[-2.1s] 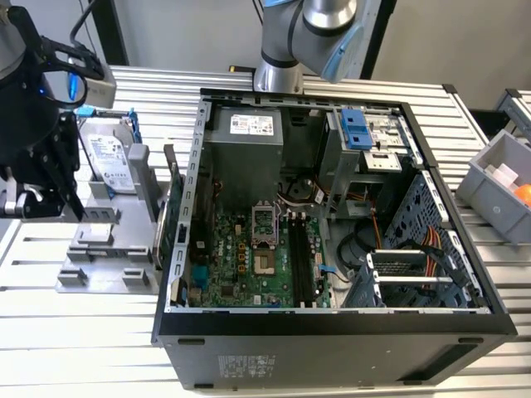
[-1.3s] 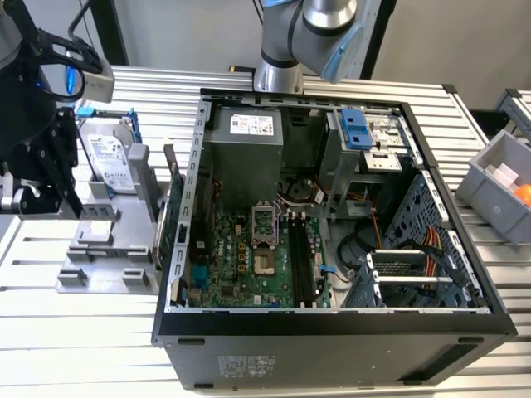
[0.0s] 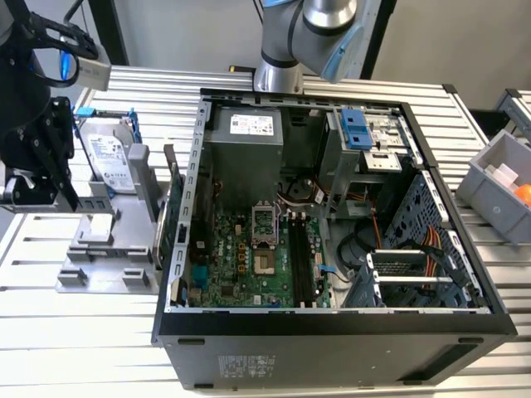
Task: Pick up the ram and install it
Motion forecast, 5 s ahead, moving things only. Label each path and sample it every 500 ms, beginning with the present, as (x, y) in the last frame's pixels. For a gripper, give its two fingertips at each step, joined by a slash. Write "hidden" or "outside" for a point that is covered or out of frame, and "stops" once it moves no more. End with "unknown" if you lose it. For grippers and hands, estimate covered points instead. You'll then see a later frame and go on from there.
RAM stick: (62, 205) (61, 203) (59, 201) (58, 200) (57, 197) (55, 193) (52, 190) (50, 186) (48, 183) (46, 180) (45, 178)
gripper: (9, 271)/(9, 271) (8, 270)/(8, 270) (7, 269)/(7, 269) (6, 267)/(6, 267) (4, 265)/(4, 265) (2, 263)/(2, 263) outside outside outside outside outside

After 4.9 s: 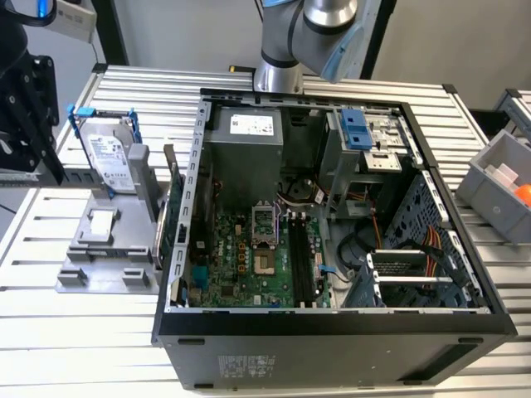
RAM stick: (45, 178) (43, 175) (43, 173) (44, 171) (44, 169) (45, 167) (51, 167) (59, 167) (69, 167) (78, 167) (88, 168)
gripper: outside outside outside outside outside outside outside (12, 234)/(12, 234) (26, 229)/(26, 229) (41, 224)/(41, 224) (55, 219)/(55, 219)

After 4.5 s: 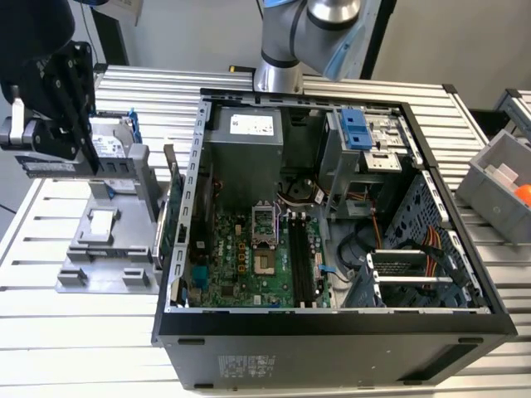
RAM stick: (78, 167) (88, 168) (98, 168) (108, 168) (119, 168) (128, 168) (137, 168) (145, 168) (153, 169) (161, 169) (170, 169)
gripper: (41, 224)/(41, 224) (55, 219)/(55, 219) (69, 215)/(69, 215) (81, 211)/(81, 211) (94, 207)/(94, 207) (106, 203)/(106, 203) (117, 200)/(117, 200) (127, 196)/(127, 196) (136, 193)/(136, 193) (146, 190)/(146, 190) (154, 187)/(154, 187)

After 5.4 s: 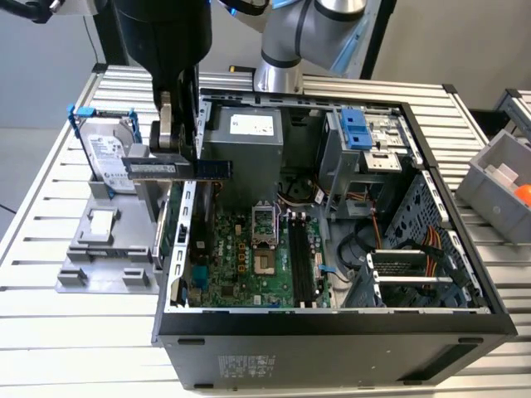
RAM stick: (178, 169) (186, 170) (194, 170) (201, 170) (208, 170) (215, 170) (223, 170) (229, 170) (234, 170) (238, 170) (244, 170)
gripper: (161, 185)/(161, 185) (170, 183)/(170, 183) (178, 180)/(178, 180) (185, 178)/(185, 178) (193, 175)/(193, 175) (200, 173)/(200, 173) (207, 171)/(207, 171) (213, 169)/(213, 169) (219, 167)/(219, 167) (221, 166)/(221, 166) (225, 165)/(225, 165)

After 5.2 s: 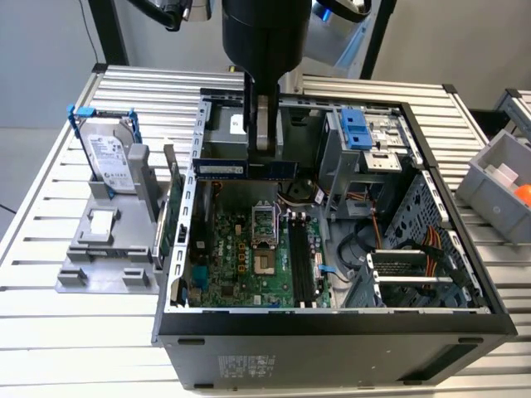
RAM stick: (246, 170) (250, 171) (255, 172) (260, 173) (264, 175) (268, 176) (270, 177) stops
gripper: (229, 164)/(229, 164) (240, 160)/(240, 160) (243, 159)/(243, 159) (244, 160)/(244, 160) (246, 161)/(246, 161) (249, 161)/(249, 161) stops

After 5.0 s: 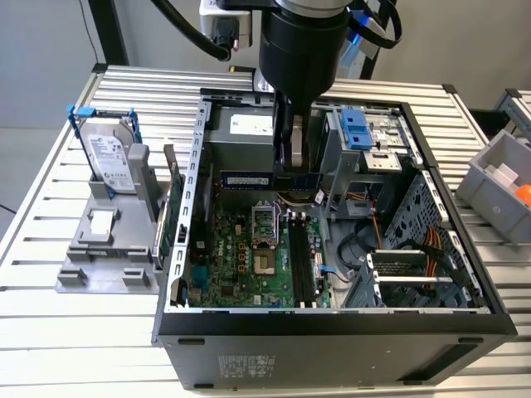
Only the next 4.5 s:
RAM stick: (271, 181) (271, 182) (271, 183) (271, 184) (277, 185) (282, 185) (287, 186) (291, 187) stops
gripper: (251, 164)/(251, 164) (251, 165)/(251, 165) (251, 165)/(251, 165) (251, 166)/(251, 166) (254, 166)/(254, 166) (259, 165)/(259, 165) (263, 163)/(263, 163) stops

